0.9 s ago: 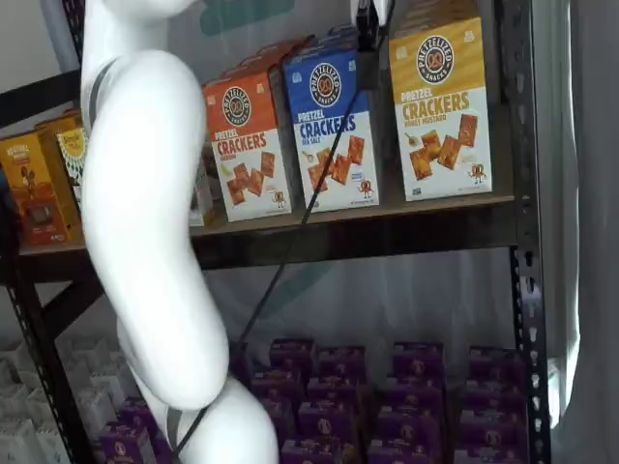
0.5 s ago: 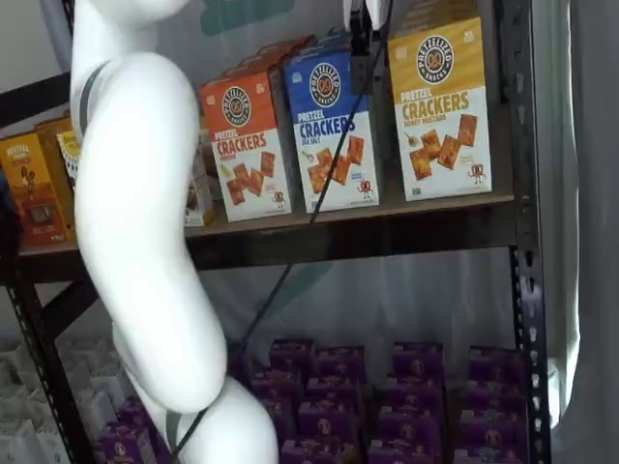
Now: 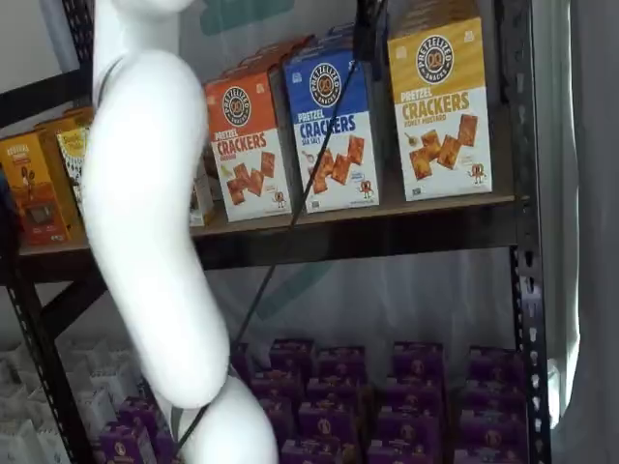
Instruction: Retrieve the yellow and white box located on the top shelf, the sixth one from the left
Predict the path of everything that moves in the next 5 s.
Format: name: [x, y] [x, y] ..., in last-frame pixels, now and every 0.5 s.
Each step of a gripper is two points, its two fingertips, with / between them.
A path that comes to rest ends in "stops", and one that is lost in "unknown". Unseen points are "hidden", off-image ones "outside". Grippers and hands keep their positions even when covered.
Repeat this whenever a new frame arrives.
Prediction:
yellow and white pretzel crackers box: [441, 110] [441, 110] [441, 110] [441, 110] [440, 111] [440, 112] [440, 112] [439, 113] [438, 113] [433, 112] [424, 129]
gripper: [364, 55]/[374, 24] [388, 40]/[397, 8] [401, 45]/[407, 15] [409, 53]/[414, 27] [415, 67]/[419, 44] [415, 74]/[419, 51] [416, 74]/[419, 55] [416, 75]/[419, 57] [415, 74]/[418, 56] [411, 71]/[414, 53] [393, 86]/[397, 68]

